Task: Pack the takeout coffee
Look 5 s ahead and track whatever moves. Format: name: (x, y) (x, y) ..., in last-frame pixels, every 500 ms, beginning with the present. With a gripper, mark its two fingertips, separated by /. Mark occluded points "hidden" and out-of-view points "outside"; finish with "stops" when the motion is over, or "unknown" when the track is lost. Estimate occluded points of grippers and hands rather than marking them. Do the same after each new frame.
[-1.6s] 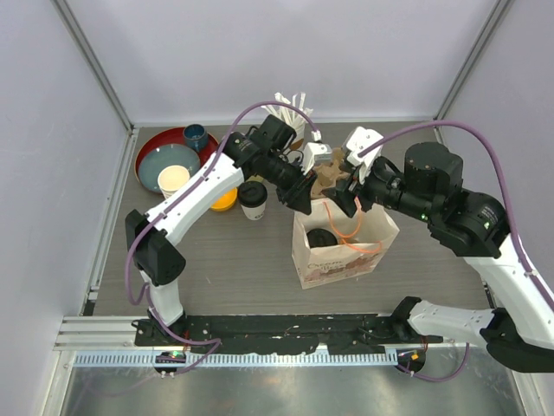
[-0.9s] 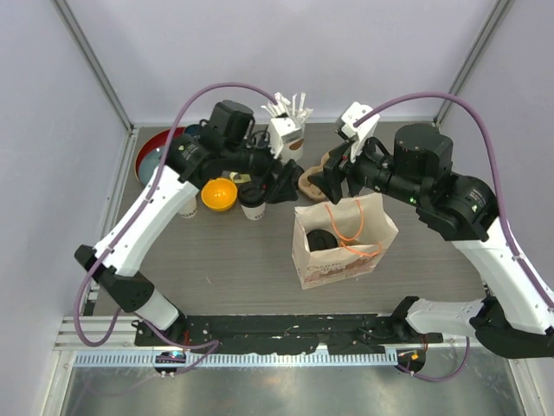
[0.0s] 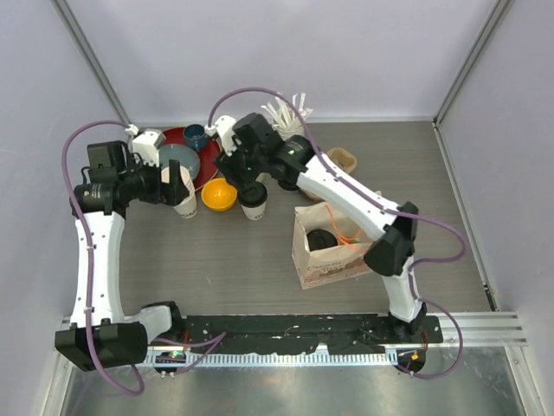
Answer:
white coffee cup with black lid: (253, 200) (253, 200) (251, 197) (248, 192) (244, 186) (270, 181) (325, 181) (363, 185) (353, 194) (342, 212) (334, 229)
paper bag with orange handles: (341, 243) (338, 240) (337, 240) (339, 241) (340, 242) (340, 243) (340, 243) (339, 243) (334, 244) (321, 242) (311, 241)
white coffee cup with black lid: (320, 244) (318, 243) (317, 243) (319, 244) (320, 244) (320, 244) (320, 244) (319, 245) (313, 246) (303, 245) (294, 244)
robot's left gripper: (162, 186)/(189, 192) (158, 187)/(185, 192) (159, 187)/(186, 193) (161, 187)/(188, 193) (167, 188)/(191, 194) (197, 178)/(217, 189) (281, 178)/(295, 199) (313, 203)/(321, 217) (311, 212)/(311, 212) (284, 203)/(284, 204) (281, 206)/(281, 206)
robot's right gripper: (229, 181)/(242, 166) (234, 199)/(245, 186) (238, 200)/(244, 193) (240, 198)/(241, 198) (237, 188)/(237, 187) (264, 170)/(264, 170) (360, 164)/(361, 164) (372, 182)/(372, 182) (359, 188)/(360, 188) (336, 204)/(337, 204) (328, 228)/(328, 228)

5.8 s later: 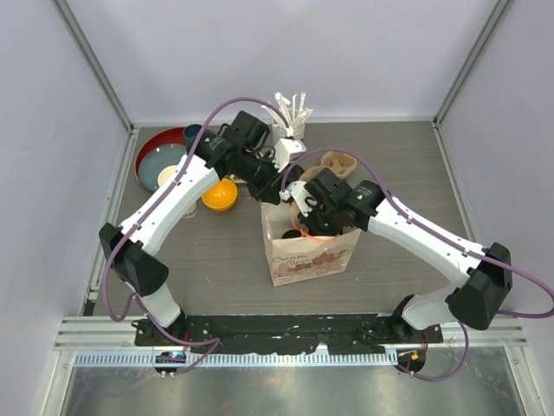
robot's left gripper: (280, 203)/(280, 203) (281, 202)/(281, 202) (282, 201)/(282, 201) (282, 201)/(283, 201) (282, 201)/(283, 201) (279, 194)/(285, 206) (266, 171)/(279, 192) (199, 167)/(220, 178) (165, 175)/(189, 181) (163, 182)/(187, 187) (170, 182)/(192, 186)
robot's right gripper: (318, 238)/(318, 238) (318, 239)/(320, 236) (314, 239)/(327, 222) (312, 223)/(332, 200) (314, 206)/(335, 180) (315, 170)/(346, 148) (327, 147)/(362, 133) (346, 132)/(379, 126) (339, 125)/(354, 123) (283, 95)/(294, 91) (277, 102)/(286, 99)

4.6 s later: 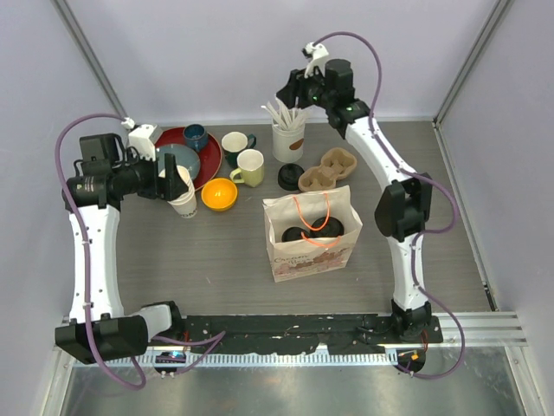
paper-wrapped straw: (289, 120) (289, 120) (289, 120) (289, 117) (290, 101) (290, 86) (287, 101) (283, 172) (282, 209) stops
robot's left gripper: (164, 182)/(188, 187) (171, 182)/(192, 186) (172, 182)/(193, 186) stops
robot's right gripper: (277, 95)/(288, 91) (278, 102)/(287, 100) (277, 109)/(284, 107) (278, 106)/(279, 106) (283, 97)/(283, 97) (287, 74)/(287, 73) (286, 80)/(286, 79) (279, 174)/(279, 174) (271, 201)/(274, 192) (267, 146)/(281, 125) (277, 134)/(292, 123)

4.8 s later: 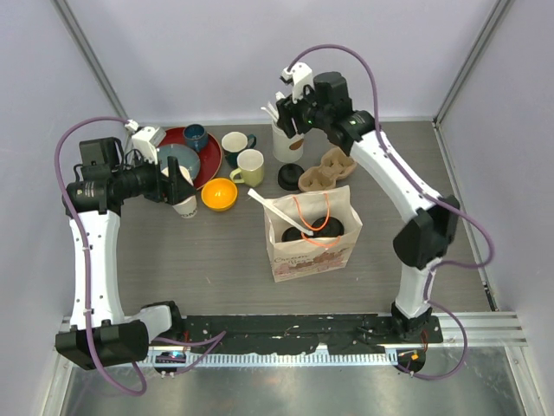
paper-wrapped straw: (280, 212) (280, 212) (280, 212) (280, 212) (280, 212) (280, 212) (280, 212) (281, 211) (283, 210) (290, 213) (297, 217)
paper-wrapped straw: hidden hidden hidden (287, 120) (291, 111) (295, 119) (304, 164) (303, 198) (292, 209) (290, 214) (289, 218)
robot's left gripper: (176, 183)/(196, 189) (177, 183)/(197, 189) (177, 183)/(197, 189) (177, 184)/(197, 189) (178, 184)/(197, 189) (179, 183)/(198, 189) (196, 182)/(213, 191) (241, 183)/(252, 197) (257, 194)/(258, 195) (258, 196)/(258, 196) (261, 198)/(262, 198)
robot's right gripper: (277, 124)/(292, 112) (277, 126)/(288, 118) (278, 126)/(288, 118) (281, 127)/(283, 126) (284, 115)/(285, 114) (300, 93)/(301, 92) (313, 167)/(314, 166) (310, 188)/(311, 186) (292, 190)/(293, 189) (281, 197)/(283, 194) (259, 204)/(275, 179)

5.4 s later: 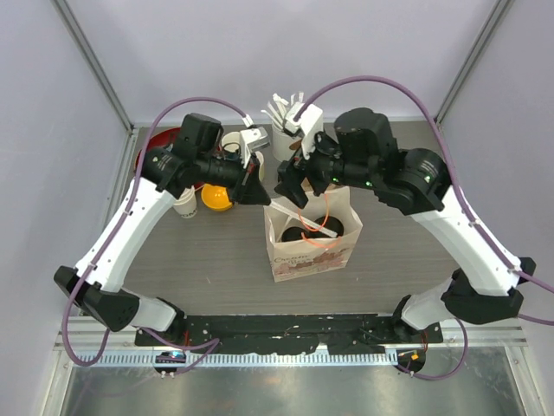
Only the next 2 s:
paper-wrapped straw: (288, 221) (304, 222) (314, 222) stops
robot's left gripper: (271, 201)/(271, 201) (283, 204)/(284, 204) (265, 178)/(279, 202) (200, 174)/(225, 189) (176, 225)/(202, 234)
robot's right gripper: (276, 189)/(295, 160) (279, 188)/(299, 160) (278, 181)/(302, 153) (371, 155)/(403, 155) (392, 197)/(420, 207)

